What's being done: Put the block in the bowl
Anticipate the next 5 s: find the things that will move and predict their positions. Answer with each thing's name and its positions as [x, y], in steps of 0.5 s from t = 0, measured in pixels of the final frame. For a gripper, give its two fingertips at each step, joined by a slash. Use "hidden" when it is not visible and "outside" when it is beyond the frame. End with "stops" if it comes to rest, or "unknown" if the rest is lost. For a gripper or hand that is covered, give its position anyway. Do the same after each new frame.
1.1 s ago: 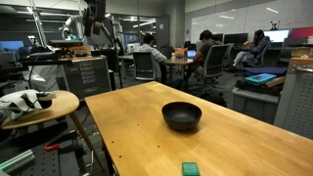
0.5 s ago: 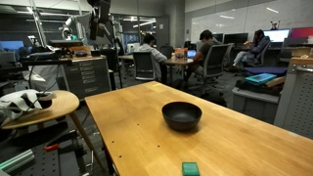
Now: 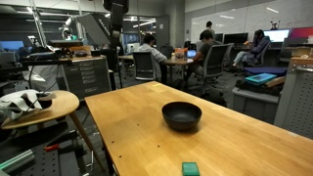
green block: [190, 170] [190, 170] [190, 170] [190, 170] [190, 170] [190, 170] [190, 170] [191, 172] [192, 171] [193, 152] [194, 122]
gripper: [117, 46]/[115, 49] [144, 62]/[145, 62] [156, 100]/[158, 90] [172, 136]/[172, 116] [182, 161]/[177, 135] [188, 170]/[179, 143] outside/[182, 155] outside/[189, 167] outside/[192, 169] [207, 160]/[199, 149] [211, 121]/[201, 115]

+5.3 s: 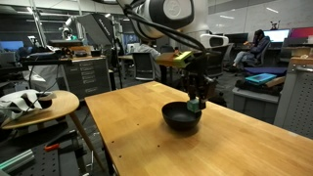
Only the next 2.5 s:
green block: [194, 106] [183, 105] [181, 113] [183, 122] stops
gripper: [203, 109]/[194, 105] [189, 107]/[182, 103] [187, 118]/[180, 114] [189, 118]/[178, 111] [188, 91]/[173, 86] [175, 64]/[160, 62]

